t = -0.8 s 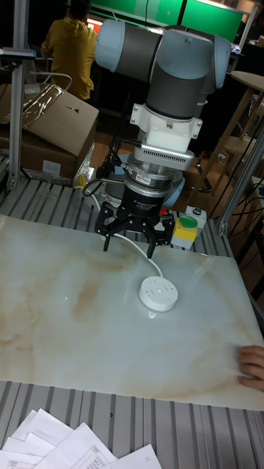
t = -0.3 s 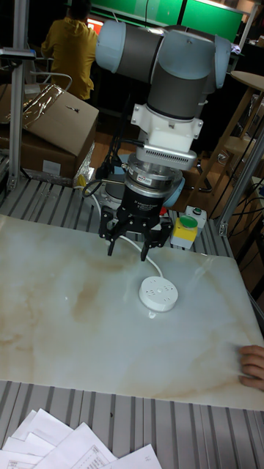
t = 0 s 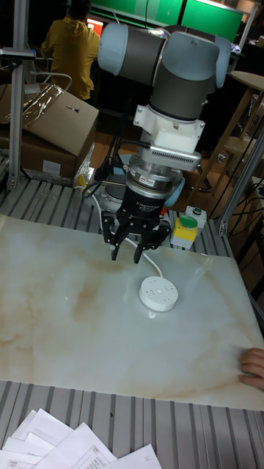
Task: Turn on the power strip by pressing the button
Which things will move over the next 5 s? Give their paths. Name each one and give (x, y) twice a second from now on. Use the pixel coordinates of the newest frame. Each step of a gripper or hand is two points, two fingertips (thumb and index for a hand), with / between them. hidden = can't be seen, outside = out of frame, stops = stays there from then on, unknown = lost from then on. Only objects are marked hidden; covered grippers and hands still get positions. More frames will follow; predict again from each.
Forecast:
round white power strip: (159, 294) (159, 294) (159, 294) (159, 294) (135, 291) (126, 290) (126, 289) (113, 284) (92, 275) (81, 270) (88, 272)
black two-finger gripper: (114, 260)/(136, 263) (126, 261)/(139, 263) (139, 263)/(142, 264) (135, 261)/(139, 262) (135, 259)/(139, 259) (134, 259)/(137, 260) (132, 262)/(135, 264) (127, 258)/(130, 259) (119, 250)/(121, 252) (109, 250)/(111, 251) (98, 259)/(99, 260)
hand on the left: outside outside outside (228, 285)/(210, 273) (168, 283)/(161, 276) (145, 282)/(141, 277) (145, 282)/(141, 277) (134, 279)/(131, 273) (115, 273)/(115, 268) (107, 270)/(107, 265) (114, 272)/(112, 268)
hand on the right: (260, 352)/(242, 356) (259, 352)/(241, 357) (259, 352)/(240, 357) (252, 345)/(233, 348) (190, 315)/(175, 318) (171, 301)/(160, 306) (180, 298)/(173, 305) stops

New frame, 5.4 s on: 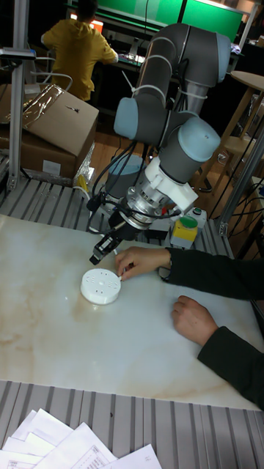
round white power strip: (101, 286) (101, 288) (101, 290) (101, 292) (99, 291) (97, 291) (98, 291) (98, 291) (98, 292) stops
black two-finger gripper: (92, 262)/(94, 264) (93, 268)/(95, 269) (94, 275)/(95, 276) (95, 281)/(96, 282) (95, 283)/(97, 284) (96, 285)/(97, 286) (95, 285)/(96, 287) (95, 286)/(96, 288) (96, 286)/(98, 288) (105, 273)/(107, 275) (115, 260)/(117, 262)
hand on the left: (122, 279)/(119, 274) (121, 280)/(118, 275) (120, 281)/(116, 276) (119, 282)/(114, 277) stops

